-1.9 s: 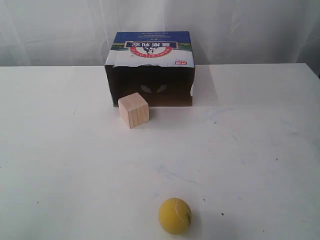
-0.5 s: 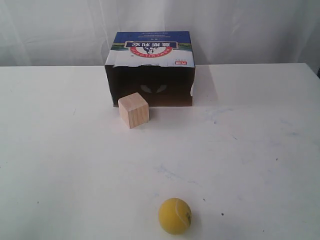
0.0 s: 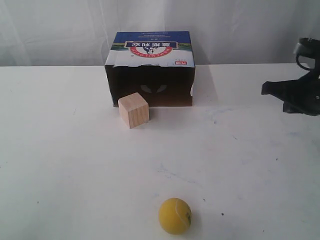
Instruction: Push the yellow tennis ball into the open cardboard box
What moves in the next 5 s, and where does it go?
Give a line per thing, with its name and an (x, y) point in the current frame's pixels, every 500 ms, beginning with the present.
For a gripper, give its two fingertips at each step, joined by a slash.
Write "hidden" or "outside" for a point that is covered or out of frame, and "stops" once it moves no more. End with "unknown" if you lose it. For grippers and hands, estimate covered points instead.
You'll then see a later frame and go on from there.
yellow tennis ball: (175, 216) (175, 216) (175, 216) (175, 216) (175, 216) (175, 216) (176, 224) (177, 232) (178, 239) hidden hidden
robot's right gripper: (283, 108)/(283, 108) (211, 149)/(211, 149) (176, 218)/(176, 218) (162, 228)/(162, 228) (168, 234)/(168, 234) (165, 216)/(165, 216) (164, 205)/(164, 205) (165, 194)/(165, 194) (171, 211)/(171, 211) (166, 239)/(166, 239) outside

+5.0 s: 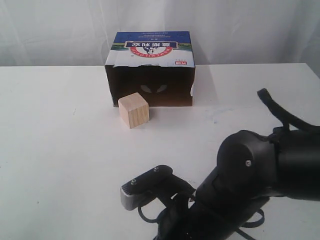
yellow tennis ball: hidden hidden (153, 233) (139, 217) (129, 201) (129, 184) (144, 171) (167, 153) (181, 143) stops
robot's right gripper: outside (147, 226)/(147, 226) (149, 229)/(149, 229) (147, 206)/(147, 206) (113, 193)/(113, 193) (114, 170)/(114, 170) (145, 144)/(145, 144) (149, 129)/(149, 129) (173, 128)/(173, 128) (172, 153)/(172, 153) (173, 154)/(173, 154)

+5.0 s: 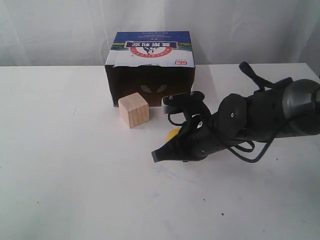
yellow tennis ball: (178, 141) (178, 141) (178, 138) (177, 138) (175, 140) (175, 142) (182, 103) (173, 74) (168, 66) stops
robot's right gripper: (173, 154)/(173, 154) (173, 133)/(173, 133) (173, 126)/(173, 126) (171, 118)/(171, 118) (167, 152)/(167, 151) (170, 168)/(170, 168) (163, 99)/(163, 99) (164, 113)/(164, 113) (294, 103)/(294, 103) outside outside

